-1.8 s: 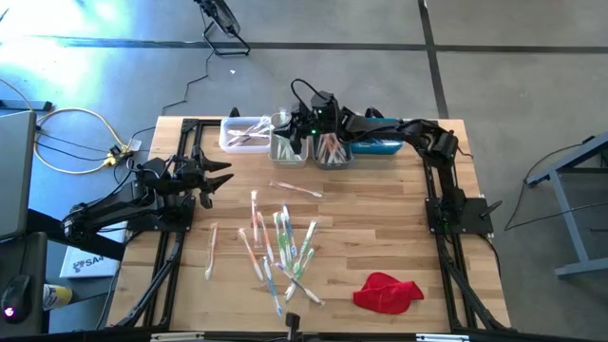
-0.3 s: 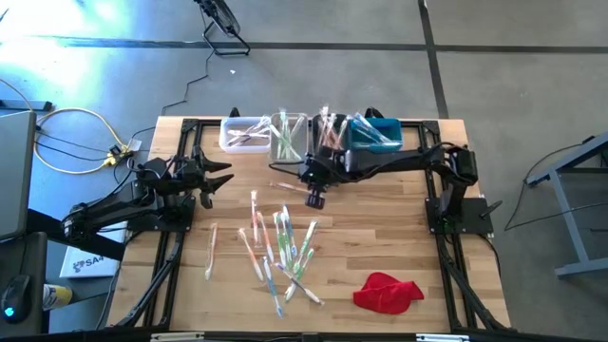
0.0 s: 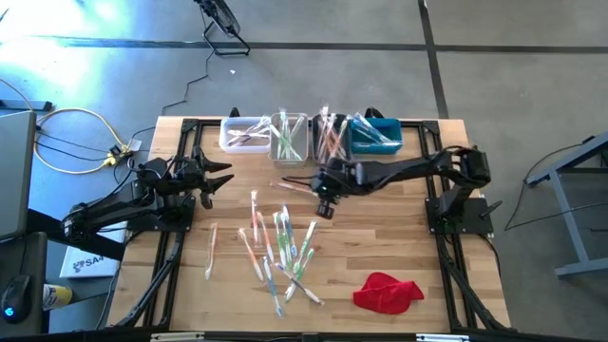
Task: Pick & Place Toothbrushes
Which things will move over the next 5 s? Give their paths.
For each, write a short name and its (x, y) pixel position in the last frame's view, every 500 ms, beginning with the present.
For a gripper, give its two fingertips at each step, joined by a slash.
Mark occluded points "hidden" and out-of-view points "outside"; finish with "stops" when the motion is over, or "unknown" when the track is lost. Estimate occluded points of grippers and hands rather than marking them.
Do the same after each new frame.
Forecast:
robot's right gripper: (318, 189)/(318, 189) (325, 185)/(325, 185) (322, 183)/(322, 183) (321, 183)/(321, 183) (320, 182)/(320, 182) stops

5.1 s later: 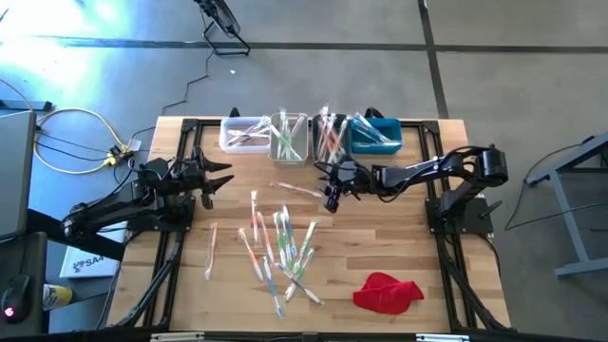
orange wrapped toothbrush: (295, 189) (295, 189) (295, 189) (295, 189) (295, 189) (295, 188) (295, 188) (296, 186) (297, 185) (291, 186) (297, 175)
robot's right gripper: (316, 187)/(319, 179) (313, 189)/(316, 182) (314, 191)/(317, 184) (314, 192)/(317, 185) (315, 192)/(318, 185) (313, 193)/(316, 186) (313, 194)/(316, 187) (313, 194)/(315, 189) (313, 193)/(314, 191) (309, 198)/(309, 197) (310, 187)/(310, 185)

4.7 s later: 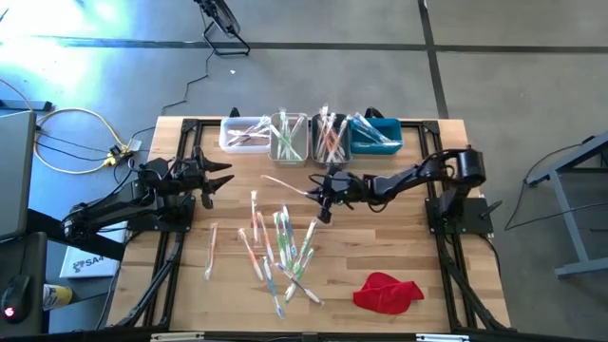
orange wrapped toothbrush: (288, 186) (303, 167) (318, 148) (333, 128) (333, 129) (332, 130) (332, 131) (332, 133) stops
robot's right gripper: (307, 196)/(308, 194) (320, 174)/(321, 173) (341, 153)/(342, 151) (347, 144)/(348, 143) (350, 143)/(351, 143) (343, 147)/(343, 147) (344, 150)/(345, 150) (345, 150)/(346, 150) (343, 150)/(348, 145) (350, 147)/(352, 144) (361, 155)/(361, 155)

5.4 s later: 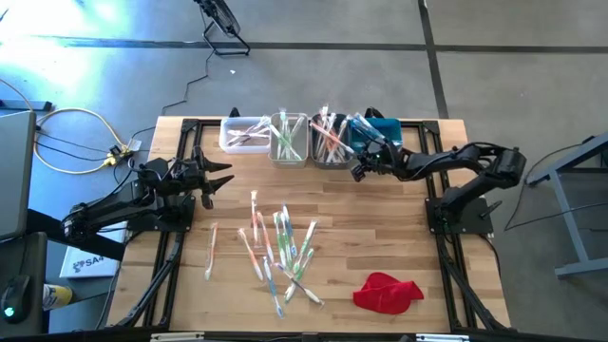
robot's right gripper: (358, 157)/(358, 157) (352, 151)/(352, 151) (345, 152)/(345, 152) (350, 143)/(350, 143) (363, 158)/(363, 158) (356, 161)/(356, 161) (355, 152)/(355, 152) (348, 148)/(348, 148) (338, 151)/(338, 151) (334, 159)/(334, 159) (329, 171)/(329, 171)

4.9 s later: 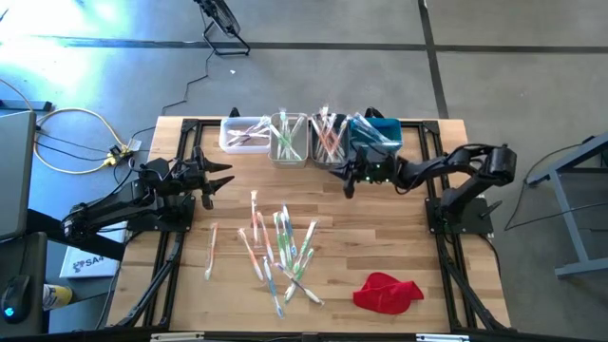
robot's right gripper: (330, 171)/(330, 171) (325, 176)/(325, 176) (320, 170)/(320, 170) (308, 175)/(308, 175) (303, 188)/(303, 188) (291, 195)/(291, 195) (286, 213)/(286, 213) (286, 218)/(286, 218) (285, 224)/(285, 224) (293, 220)/(296, 214) (288, 225)/(291, 221)

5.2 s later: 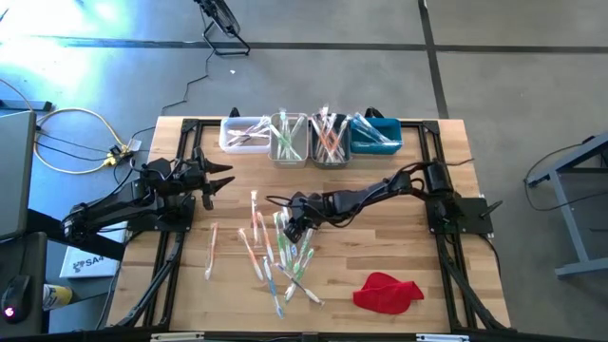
blue wrapped toothbrush: (289, 230) (290, 231) (292, 227) (303, 207) (321, 178) (338, 157) (354, 142) (368, 130) (373, 132) (376, 135) (377, 138)
robot's right gripper: (288, 224)/(292, 220) (288, 225)/(292, 221) (290, 220)/(290, 219) (294, 203)/(294, 203) (316, 172)/(316, 172) (349, 152)/(349, 152) (368, 128)/(368, 128) (379, 119)/(379, 119) (376, 123)/(376, 123) (374, 130)/(374, 130) (373, 136)/(373, 136)

